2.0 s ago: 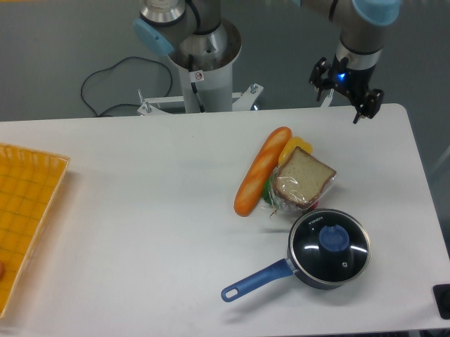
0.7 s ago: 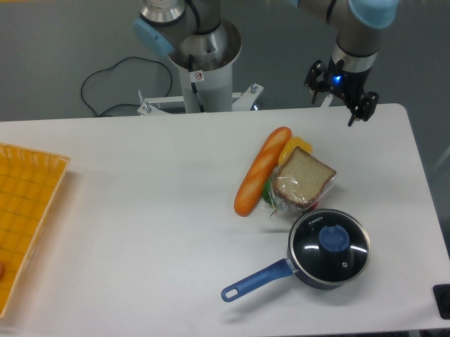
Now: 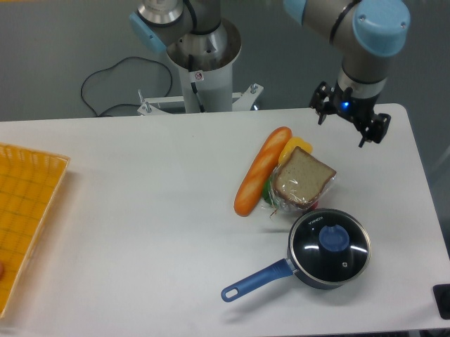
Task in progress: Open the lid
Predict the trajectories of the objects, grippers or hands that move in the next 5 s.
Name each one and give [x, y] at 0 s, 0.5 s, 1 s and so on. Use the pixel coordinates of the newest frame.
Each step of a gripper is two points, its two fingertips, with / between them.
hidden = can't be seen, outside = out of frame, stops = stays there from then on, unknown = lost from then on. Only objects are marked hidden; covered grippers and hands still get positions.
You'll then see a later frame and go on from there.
gripper: [358, 143]/[320, 123] [371, 163]/[333, 143] [375, 177]/[334, 162] [377, 191]/[336, 176] [374, 210]/[332, 195] [373, 226]/[330, 212] [368, 226]/[326, 212] [364, 227]/[322, 213] [368, 233]/[325, 221] [367, 247]/[324, 235] [355, 249]/[314, 236]

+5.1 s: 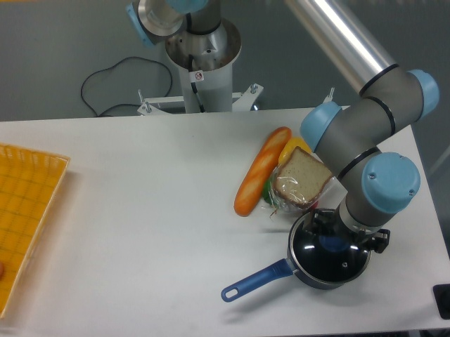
gripper: [357, 249]/[315, 237] [361, 249]/[320, 236] [358, 248]/[318, 235] [354, 245]/[314, 232] [352, 244]/[312, 230] [347, 244]/[314, 232] [344, 243]/[317, 234] [341, 243]/[319, 235] [340, 242]/[321, 236] [339, 242]/[324, 237] [338, 236]/[322, 231]

